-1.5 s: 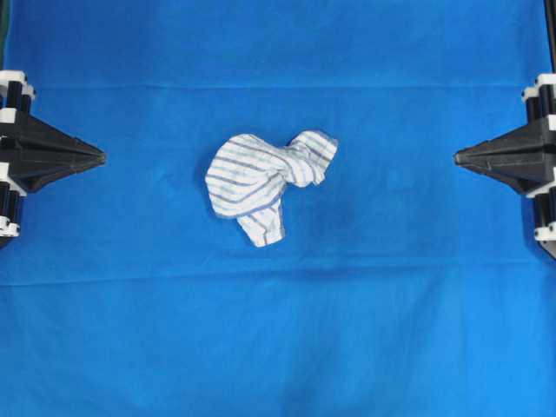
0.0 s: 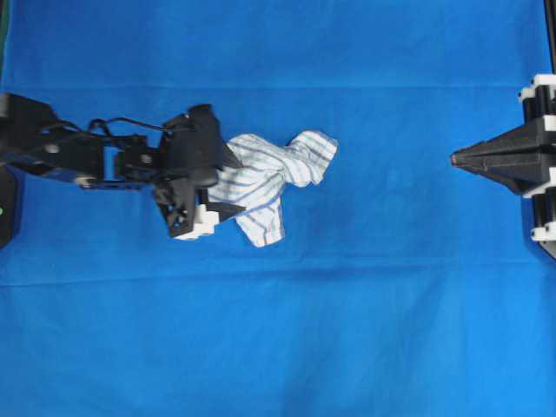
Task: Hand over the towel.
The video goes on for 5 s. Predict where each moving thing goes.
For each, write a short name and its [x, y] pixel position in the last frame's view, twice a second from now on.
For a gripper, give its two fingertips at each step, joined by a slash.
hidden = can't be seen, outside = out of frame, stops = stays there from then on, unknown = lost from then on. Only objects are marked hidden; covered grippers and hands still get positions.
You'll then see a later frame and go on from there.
white towel with blue stripes: [267, 182] [270, 180] [270, 165] [266, 151] [262, 143] [262, 143] [245, 141] [243, 140] [271, 138] [299, 135] [319, 136]
robot's left gripper: [248, 155]/[253, 212] [254, 177]/[259, 214] [256, 175]/[257, 185] [232, 130]/[232, 143] [230, 131]/[231, 144] [230, 131]/[231, 144] [230, 131]/[231, 144] [230, 135]/[231, 148] [231, 140]/[231, 154] [224, 114]/[225, 167] [149, 89]/[145, 170]
robot's right gripper: [447, 184]/[445, 163] [445, 184]/[443, 163] [445, 184]/[443, 163] [444, 185]/[442, 164] [434, 182]/[433, 161] [358, 197]/[358, 122] [234, 202]/[237, 128] [216, 194]/[220, 132] [217, 176]/[219, 149] [229, 176]/[231, 150] [330, 171]/[330, 144]

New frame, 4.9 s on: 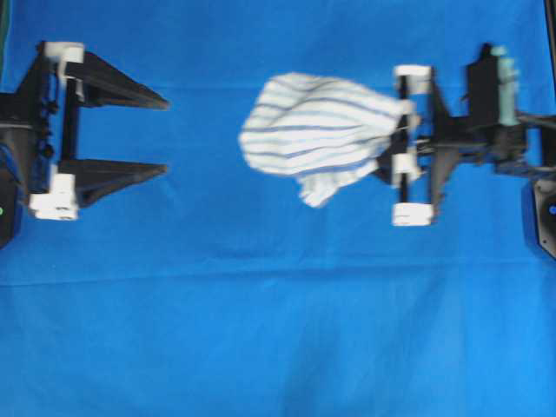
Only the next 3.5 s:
white towel with blue stripes: [321, 133] [311, 147] [301, 162] [294, 171] [292, 173] stops
robot's left gripper: [161, 90]/[157, 171] [143, 88]/[139, 170] [143, 88]/[139, 170] [143, 88]/[138, 170] [143, 88]/[139, 170] [144, 89]/[139, 171] [144, 85]/[141, 167] [128, 83]/[125, 163]
robot's right gripper: [311, 172]/[312, 145] [342, 171]/[342, 144] [300, 173]/[303, 151] [296, 194]/[299, 175] [293, 206]/[299, 163] [291, 182]/[300, 118] [346, 171]/[350, 93] [371, 172]/[375, 94]

